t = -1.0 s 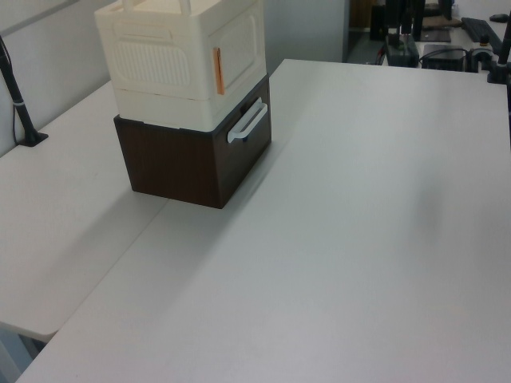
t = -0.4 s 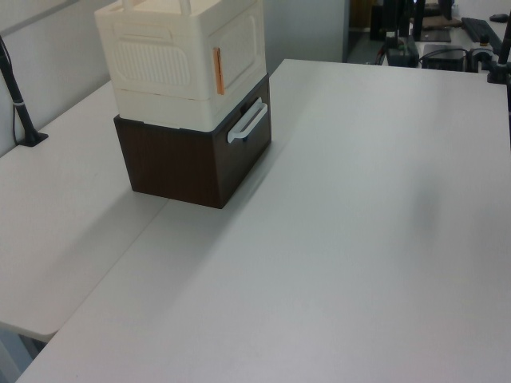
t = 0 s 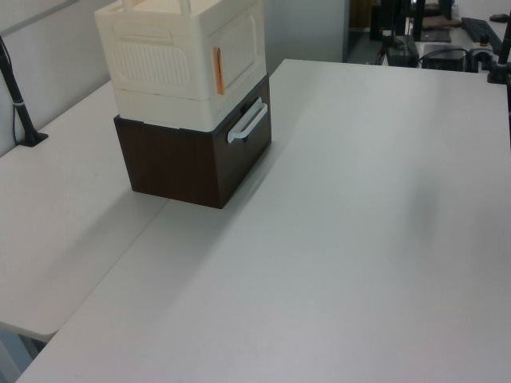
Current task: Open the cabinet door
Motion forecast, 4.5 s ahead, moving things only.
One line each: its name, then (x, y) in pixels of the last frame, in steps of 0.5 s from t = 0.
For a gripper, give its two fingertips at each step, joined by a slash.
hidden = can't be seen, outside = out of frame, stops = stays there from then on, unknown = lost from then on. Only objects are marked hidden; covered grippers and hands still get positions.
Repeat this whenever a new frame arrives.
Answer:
cream cabinet door with orange handle: (236, 51) (236, 51) (236, 51) (236, 51) (235, 50) (231, 51) (234, 52) (255, 53) (293, 47) (305, 35)
gripper: (400, 37)/(388, 48) (384, 41)/(372, 50) (320, 59)/(309, 70) (259, 55)/(245, 67) (227, 74)/(208, 89) (214, 74)/(207, 80) (218, 69)/(214, 72) (260, 71)/(257, 74) (349, 55)/(344, 65) (401, 38)/(394, 55)

